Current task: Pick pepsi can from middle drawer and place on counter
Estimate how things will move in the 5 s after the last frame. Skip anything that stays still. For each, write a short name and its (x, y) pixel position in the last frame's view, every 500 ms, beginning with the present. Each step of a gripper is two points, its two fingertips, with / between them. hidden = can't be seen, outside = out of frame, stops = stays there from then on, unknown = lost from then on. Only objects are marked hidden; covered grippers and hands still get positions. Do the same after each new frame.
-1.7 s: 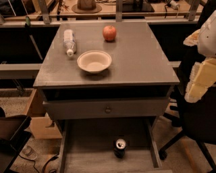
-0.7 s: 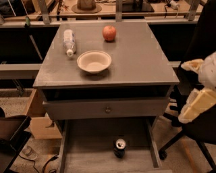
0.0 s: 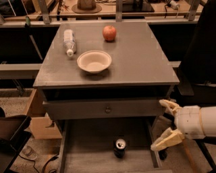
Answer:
robot gripper: (160, 101)/(152, 148) (161, 105)/(156, 156) (159, 106)/(155, 158) (153, 109)/(149, 159) (139, 116)/(136, 162) (128, 123)/(124, 165) (123, 127)/(120, 167) (120, 130)/(118, 166) (117, 134)/(114, 163) (114, 140)/(112, 157) (113, 142)/(112, 156)

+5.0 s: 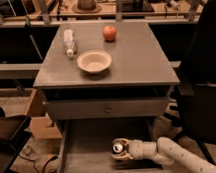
blue pepsi can: (118, 151) (116, 151) (114, 149) (117, 140) (121, 132) (124, 125) (127, 117) (144, 97) (159, 73) (170, 52) (168, 37)
robot gripper: (113, 142)/(112, 156) (111, 141)/(110, 156) (108, 138)/(106, 153) (111, 127)/(108, 144) (114, 118)/(110, 135) (117, 109)/(112, 126) (121, 100)/(114, 117) (138, 80)/(132, 95) (155, 57)/(149, 69) (166, 37)/(160, 46) (166, 22)/(159, 30)

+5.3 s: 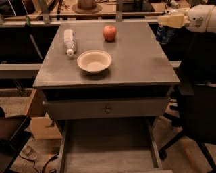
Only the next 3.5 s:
blue pepsi can: (167, 27) (168, 24) (166, 25) (156, 30) (150, 36) (148, 39) stops
robot gripper: (165, 13)/(159, 20) (167, 9)/(160, 17) (164, 11)/(157, 19) (154, 17)/(148, 24) (147, 24)/(142, 31) (146, 27)/(141, 34) stops

